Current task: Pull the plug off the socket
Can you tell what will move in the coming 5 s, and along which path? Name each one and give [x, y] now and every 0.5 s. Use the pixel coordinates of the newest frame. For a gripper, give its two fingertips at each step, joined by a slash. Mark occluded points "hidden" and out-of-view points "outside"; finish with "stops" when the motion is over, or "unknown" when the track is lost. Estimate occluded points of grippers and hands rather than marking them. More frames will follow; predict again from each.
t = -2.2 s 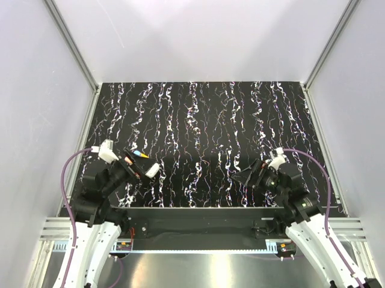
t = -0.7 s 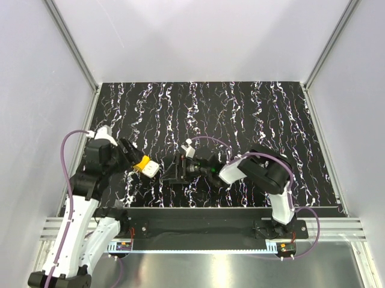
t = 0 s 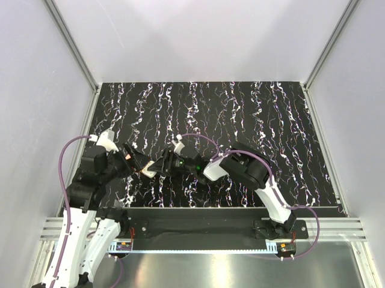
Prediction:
white cube plug adapter: [151, 169] [151, 169] [152, 170] [171, 174] [182, 179] [190, 182] stops
yellow socket cube with blue plug: [141, 162] [141, 162] [142, 161] [162, 166] [172, 170] [180, 174] stops
left gripper: [151, 159]/[138, 173] [153, 160]/[139, 175] [155, 162]/[141, 176] [167, 167]/[154, 178] [173, 167]/[168, 183] [176, 167]/[178, 187] [171, 169]/[175, 189] [175, 168]/[182, 186] [177, 167]/[183, 184] stops
right gripper: [149, 167]/[158, 175] [149, 168]/[157, 175] [149, 169]/[156, 174] [171, 174]/[178, 180] [183, 179]/[190, 186] [194, 183]/[201, 191] [199, 182]/[209, 190] [197, 184]/[207, 192] [194, 184]/[203, 191] [191, 185]/[199, 192] [191, 186]/[198, 192]

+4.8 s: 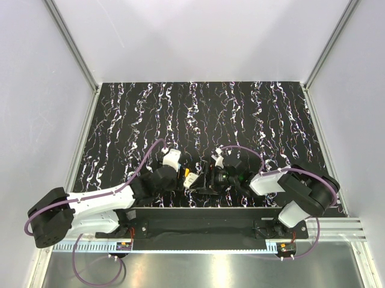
white cube plug adapter: [191, 181] [191, 180] [190, 180] [189, 179] [190, 179] [192, 180] [193, 180] [194, 180] [197, 180] [201, 185] [210, 182]
yellow socket cube with blue plug: [182, 173] [181, 173] [180, 173] [179, 172] [180, 172] [182, 172] [182, 172] [183, 172] [185, 172] [180, 171] [173, 169]
left gripper: [178, 166]/[183, 183] [178, 166]/[182, 182] [177, 166]/[181, 181] [177, 165]/[180, 180] [177, 165]/[180, 180] [179, 164]/[182, 179] [179, 165]/[182, 179] [181, 165]/[183, 179] [183, 165]/[185, 179] [178, 164]/[182, 177] [170, 163]/[177, 175]
right gripper: [190, 187]/[199, 193] [190, 183]/[197, 190] [188, 180]/[196, 187] [188, 180]/[196, 186] [190, 180]/[196, 185] [191, 180]/[198, 186] [192, 180]/[198, 186] [194, 180]/[200, 185] [196, 181]/[202, 186] [200, 185]/[206, 190] [209, 182]/[216, 187]

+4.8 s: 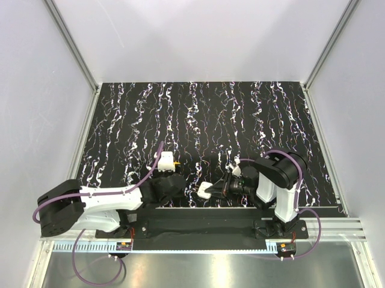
white cube plug adapter: [205, 190] [220, 165] [240, 156] [256, 153] [264, 151] [266, 150] [266, 149] hidden [266, 149] stops
yellow socket cube with blue plug: [173, 169] [172, 170] [175, 172] [175, 172] [176, 172] [177, 172] [177, 173] [177, 177] stops
left gripper: [170, 163]/[177, 175] [170, 164]/[177, 176] [171, 165]/[178, 176] [172, 165]/[179, 177] [173, 165]/[181, 177] [174, 165]/[182, 177] [173, 165]/[181, 179] [170, 165]/[180, 179] [168, 166]/[178, 181] [167, 166]/[177, 181] [163, 171]/[175, 184]
right gripper: [205, 190]/[211, 195] [219, 166]/[225, 172] [237, 156]/[243, 161] [253, 152]/[259, 158] [262, 149]/[267, 156] [263, 147]/[270, 157] [244, 158]/[255, 169] [226, 170]/[238, 178] [215, 176]/[219, 183] [206, 176]/[206, 183] [204, 171]/[204, 178]

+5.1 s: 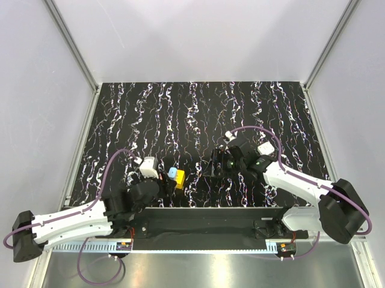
yellow socket cube with blue plug: [177, 178] [176, 177] [181, 174] [188, 172] stops
left gripper: [162, 172]/[175, 185] [167, 172]/[177, 179] [173, 170]/[184, 179] [179, 173]/[193, 181] [173, 173]/[189, 185] [176, 170]/[186, 182] [180, 169]/[189, 178] [182, 167]/[191, 175] [182, 167]/[191, 176] [180, 170]/[188, 181] [180, 170]/[188, 181]
right gripper: [204, 170]/[204, 177] [205, 168]/[205, 175] [206, 169]/[207, 176] [206, 170]/[207, 177] [206, 170]/[208, 178] [207, 171]/[210, 179] [205, 169]/[209, 177] [200, 165]/[205, 172] [200, 163]/[205, 170] [198, 163]/[204, 169] [195, 163]/[202, 170]

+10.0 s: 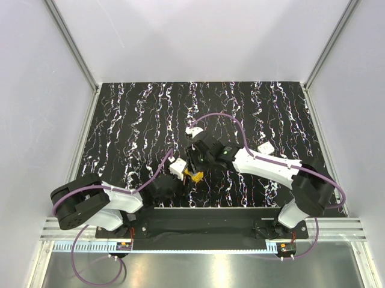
yellow socket cube with blue plug: [194, 173] [199, 171] [202, 170] [203, 168] [201, 168] [202, 169] [203, 171] [201, 172] [201, 174] stops
left gripper: [184, 169]/[191, 181] [189, 168]/[196, 180] [191, 166]/[199, 179] [192, 165]/[202, 179] [190, 165]/[200, 179] [191, 166]/[200, 180] [192, 168]/[199, 181] [191, 169]/[200, 182] [190, 171]/[197, 185] [179, 168]/[185, 185] [186, 175]/[192, 189]
right gripper: [189, 169]/[196, 173] [196, 166]/[202, 171] [198, 164]/[204, 170] [198, 163]/[204, 168] [196, 162]/[203, 167] [197, 164]/[203, 170] [198, 167]/[204, 175] [197, 168]/[203, 175] stops

